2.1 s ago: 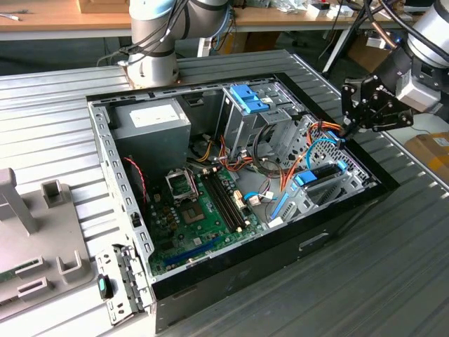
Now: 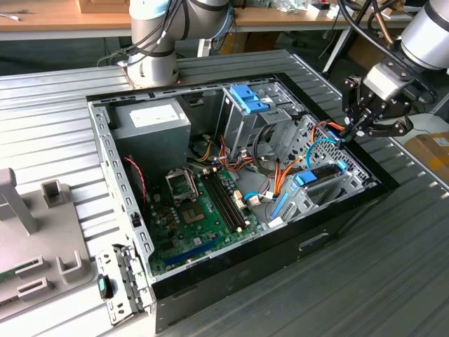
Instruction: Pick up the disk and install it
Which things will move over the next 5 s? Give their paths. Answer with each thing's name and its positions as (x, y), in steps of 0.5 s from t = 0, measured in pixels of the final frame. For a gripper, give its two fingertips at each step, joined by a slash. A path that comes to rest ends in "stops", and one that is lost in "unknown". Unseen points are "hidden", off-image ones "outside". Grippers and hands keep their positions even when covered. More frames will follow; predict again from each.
black power connector with orange wires: (346, 135) (345, 135) (344, 135) (343, 135) (342, 135) (340, 137) (337, 139) (336, 140) (337, 142) (336, 143) (335, 146)
gripper: (348, 132)/(351, 135) (347, 133)/(349, 135) (345, 134)/(347, 136) (344, 134)/(347, 137) (343, 135)/(346, 137) (341, 136)/(343, 139) (337, 138)/(339, 141) (337, 140)/(339, 143) (338, 142)/(341, 144) (337, 143)/(340, 146) (339, 147)/(342, 150)

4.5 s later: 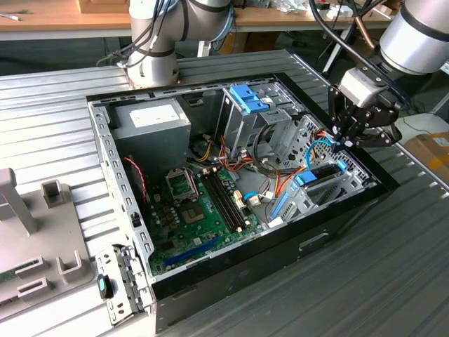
black power connector with orange wires: (336, 143) (335, 146) (334, 149) (332, 151) (331, 152) (330, 153) stops
blue SATA cable connector: (337, 148) (336, 150) (334, 153) (332, 154) (330, 155) stops
gripper: (337, 143)/(340, 146) (339, 147)/(342, 150) (338, 149)/(340, 152) (338, 150)/(340, 152) (333, 151)/(335, 154) stops

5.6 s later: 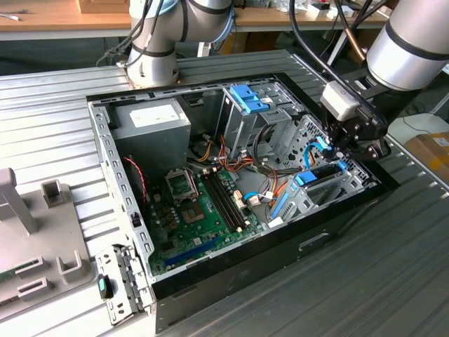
black power connector with orange wires: (329, 157) (329, 160) (328, 162) (328, 164) stops
gripper: (331, 153)/(333, 156) (330, 157)/(332, 159) (329, 158)/(332, 161) (329, 160)/(331, 163) stops

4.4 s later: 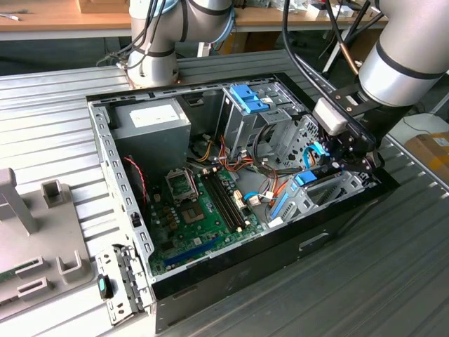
gripper: (328, 162)/(330, 165) (327, 162)/(329, 165) (328, 162)/(330, 165) (327, 162)/(330, 165) (327, 163)/(329, 166) (327, 164)/(329, 167) (326, 164)/(329, 167) (325, 162)/(330, 169) (327, 159)/(332, 165) (331, 153)/(336, 159) (333, 149)/(338, 156)

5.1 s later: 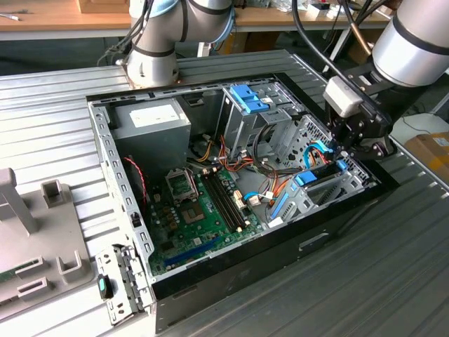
blue SATA cable connector: (328, 155) (328, 154) (326, 154) (321, 155) (318, 154) (316, 152) (315, 152) (315, 152) (323, 149) (328, 147) (328, 147)
gripper: (333, 149)/(338, 155) (334, 147)/(339, 154) (334, 147)/(340, 154) (330, 150)/(335, 157) (328, 151)/(333, 158) (325, 147)/(329, 153) (325, 147)/(329, 153) (325, 147)/(329, 153) (328, 145)/(333, 152) (335, 142)/(340, 149) (339, 135)/(344, 141)

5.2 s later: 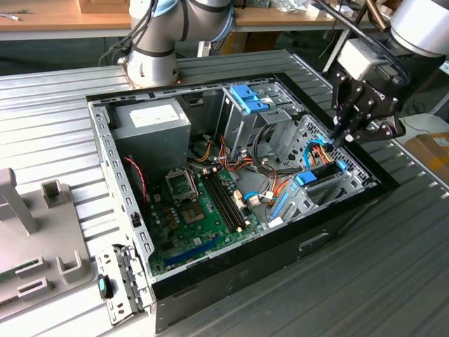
blue SATA cable connector: (328, 147) (328, 148) (328, 148) (327, 146) (327, 145) (327, 145) (325, 150) (323, 155) (323, 157) (323, 159) (323, 162)
gripper: (336, 136)/(341, 142) (331, 138)/(336, 145) (329, 142)/(333, 149) (329, 142)/(333, 149) (330, 144)/(332, 147) (330, 144)/(332, 147) (327, 150)/(330, 153) (327, 155)/(329, 158) (326, 159)/(328, 162) stops

